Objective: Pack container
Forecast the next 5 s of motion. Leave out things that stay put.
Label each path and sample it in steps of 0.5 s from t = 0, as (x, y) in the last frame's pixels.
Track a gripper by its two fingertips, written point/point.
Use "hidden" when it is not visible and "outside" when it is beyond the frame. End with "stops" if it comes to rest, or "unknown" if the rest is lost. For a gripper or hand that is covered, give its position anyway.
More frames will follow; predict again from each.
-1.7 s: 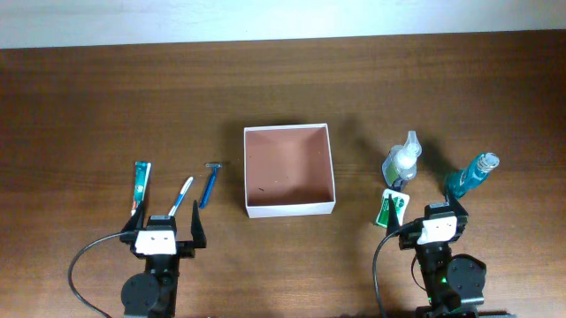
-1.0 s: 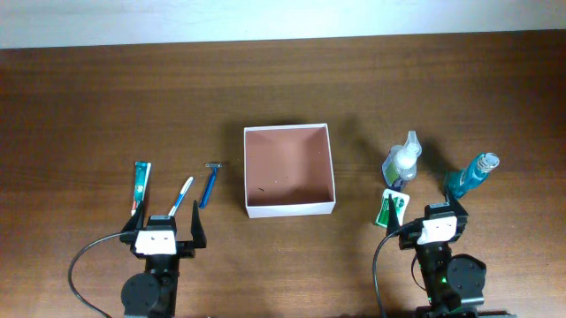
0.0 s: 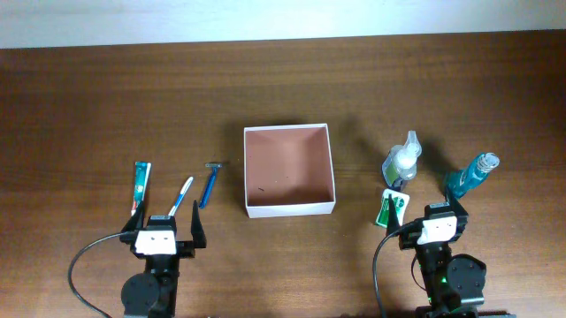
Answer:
robot's left gripper: (145, 203)/(194, 202) (145, 203)/(194, 202) (145, 202)/(194, 202) (131, 188)/(184, 186) (142, 175)/(193, 175) (151, 179)/(200, 179) stops
robot's right gripper: (392, 196)/(439, 188) (392, 196)/(439, 188) (393, 195)/(438, 191) (402, 177)/(450, 178) (394, 147)/(442, 145) (386, 154)/(428, 152) (382, 158)/(422, 154) (385, 159)/(417, 156) (389, 161)/(414, 159) (394, 162)/(409, 160) (395, 162)/(406, 161)

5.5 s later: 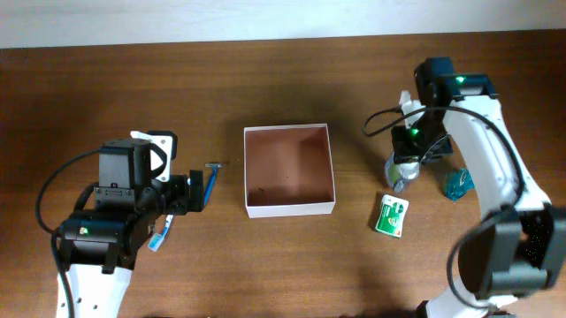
clear pump soap bottle: (404, 163) (363, 134) (308, 145) (269, 152) stops
robot's right gripper: (397, 160)/(409, 160) (322, 140)/(336, 135) (267, 154)/(278, 151) (262, 153)/(274, 151) (253, 157)/(283, 150) (355, 100)/(411, 101) (479, 135)/(527, 159) (452, 160)/(493, 182) (456, 164)/(483, 178) (462, 167)/(477, 174) (464, 168)/(474, 173)

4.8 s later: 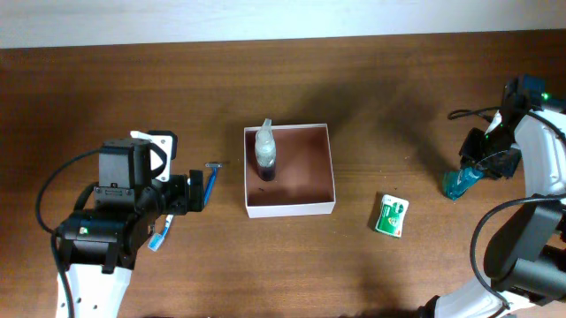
teal mouthwash bottle: (468, 177) (467, 183) (440, 137) (333, 141) (312, 144) (299, 146) stops
robot's right gripper: (463, 167)/(475, 174) (463, 173)/(474, 178) (425, 132)/(438, 134) (323, 138)/(336, 136) (296, 143)/(307, 141) (289, 143)/(309, 140) (288, 145)/(317, 140) (387, 106)/(438, 114) (383, 190)/(426, 202) (374, 219)/(413, 231) (383, 219)/(405, 225)

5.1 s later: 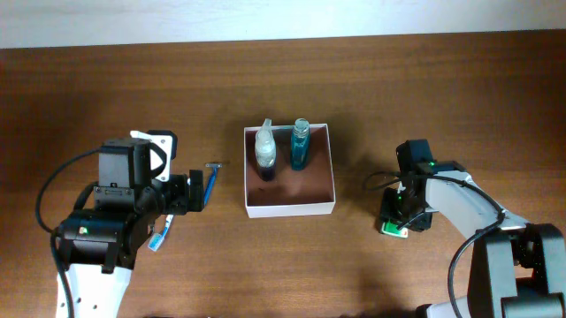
green and white soap packet: (397, 217) (398, 218) (399, 216) (375, 168) (337, 147) (318, 161) (309, 180) (302, 188) stops
robot's left gripper: (151, 179)/(201, 179) (151, 179)/(201, 179) (151, 179)/(201, 179) (151, 179)/(201, 179) (151, 179)/(201, 179) (151, 179)/(201, 179) (151, 179)/(201, 179) (151, 181)/(201, 182) (153, 179)/(203, 180) (183, 164)/(226, 166) (194, 188)/(232, 189)
robot's right gripper: (385, 219)/(402, 224) (387, 219)/(399, 223) (389, 218)/(400, 221) (379, 163)/(392, 164) (321, 150)/(333, 149) (315, 154)/(326, 154) (309, 156)/(331, 154) (356, 132)/(397, 137) (438, 169)/(485, 191) (428, 202)/(475, 222) (427, 200)/(473, 220)

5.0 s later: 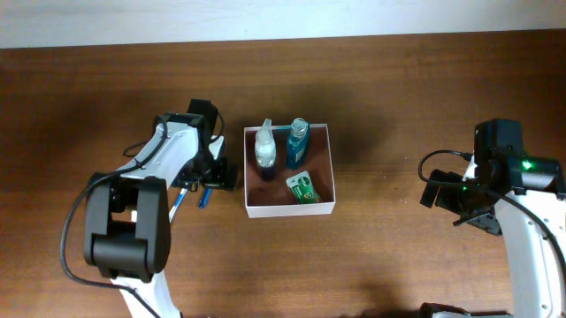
blue disposable razor: (210, 184) (212, 184) (211, 175) hidden hidden hidden (281, 185) (281, 185) (281, 185) (281, 185) hidden
blue and white toothbrush: (171, 214) (171, 214) (171, 214) (171, 214) (171, 214) (171, 214) (171, 214) (171, 214) (171, 214) (182, 213) (221, 202)
robot's left gripper: (194, 188)/(232, 189) (211, 193)/(217, 193) (212, 194)/(214, 194) (267, 159)/(269, 161) (294, 187)/(295, 188) (270, 178)/(282, 201) (163, 136)/(212, 152) (153, 194)/(194, 195) (166, 208)/(194, 208) (179, 212)/(181, 212) (180, 195)/(180, 195)

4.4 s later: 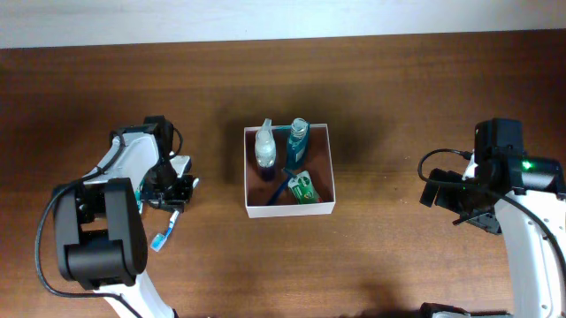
blue and white toothbrush: (174, 215) (213, 204) (251, 193) (290, 183) hidden hidden hidden hidden hidden hidden hidden
toothpaste tube: (141, 191) (141, 191) (141, 191) (141, 191) (141, 191) (141, 191) (141, 191) (147, 186) (165, 170) (245, 164) (290, 187)
robot's left gripper: (177, 211)/(182, 211) (179, 209)/(179, 209) (239, 157)/(239, 157) (295, 179)/(295, 179) (275, 165)/(286, 183) (103, 154)/(153, 155) (127, 198)/(166, 191) (147, 196)/(153, 195) (158, 196)/(160, 195) (247, 166)/(250, 168) (284, 175)/(294, 191)

